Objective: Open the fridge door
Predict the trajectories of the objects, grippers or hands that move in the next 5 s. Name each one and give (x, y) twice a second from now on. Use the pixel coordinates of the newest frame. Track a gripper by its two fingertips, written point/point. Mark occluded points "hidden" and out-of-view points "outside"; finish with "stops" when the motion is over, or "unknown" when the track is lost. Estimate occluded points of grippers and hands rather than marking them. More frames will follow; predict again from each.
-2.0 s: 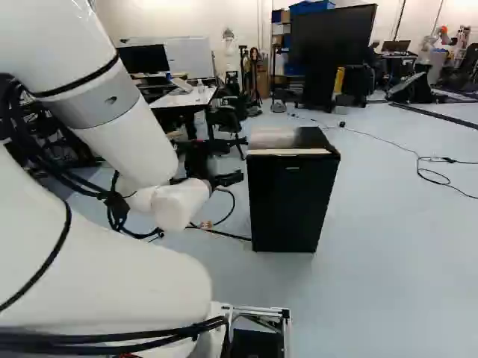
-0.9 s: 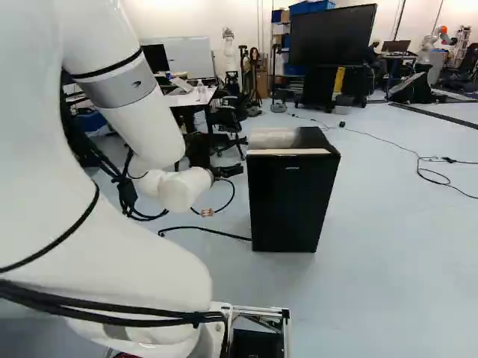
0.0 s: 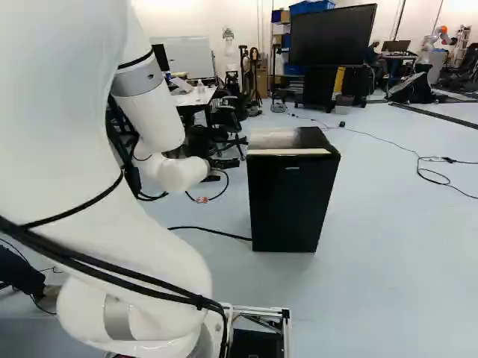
robot's right gripper: (207, 157)/(236, 160) (207, 160)/(235, 164) (213, 163)/(238, 169) (222, 166)/(245, 174) (231, 169)/(252, 179) (240, 166)/(259, 179) (241, 164)/(259, 178) (244, 163)/(262, 177) (247, 161)/(264, 176) (251, 160)/(267, 176) (260, 166)/(275, 184)

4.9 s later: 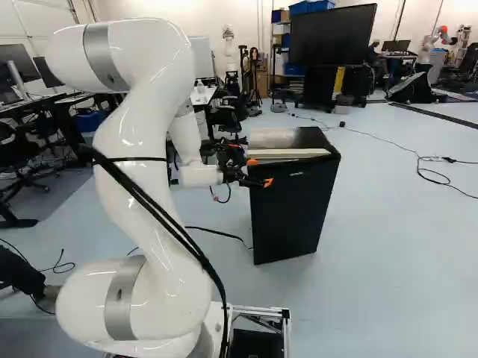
black mini fridge door: (291, 206) (294, 213) (299, 219) (307, 225) (314, 230) (323, 232) (331, 235) (341, 237) (351, 239) (359, 239) (365, 238)
robot's right gripper: (258, 164)/(273, 182) (269, 174)/(283, 195) (283, 184)/(293, 210) (298, 197)/(305, 227) (312, 208)/(314, 243) (323, 212)/(320, 248) (341, 216)/(331, 253) (361, 219)/(346, 255) (380, 219)/(361, 255) (400, 220)/(378, 255) (416, 220)/(391, 255)

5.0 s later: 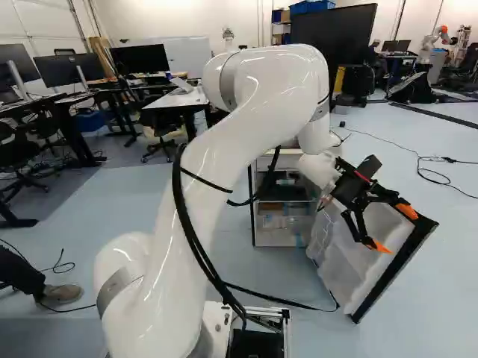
black mini fridge door: (365, 238) (365, 238) (365, 238) (365, 238) (366, 237) (371, 235) (375, 232) stops
robot's right gripper: (416, 220)/(391, 255) (405, 214)/(387, 251) (384, 210)/(373, 247) (363, 202)/(357, 236) (366, 193)/(360, 226) (374, 188)/(367, 220) (368, 190)/(364, 222) (351, 184)/(357, 215) (329, 180)/(344, 206) (305, 179)/(326, 200) (282, 181)/(308, 198)

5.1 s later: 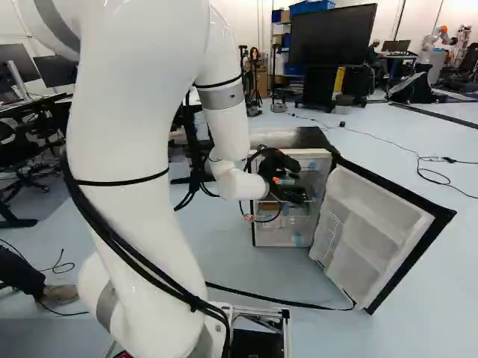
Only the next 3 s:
robot's right gripper: (280, 182)/(305, 197) (276, 180)/(302, 195) (265, 176)/(292, 189) (245, 171)/(274, 179) (222, 169)/(254, 173) (209, 170)/(242, 172) (206, 171)/(239, 171)

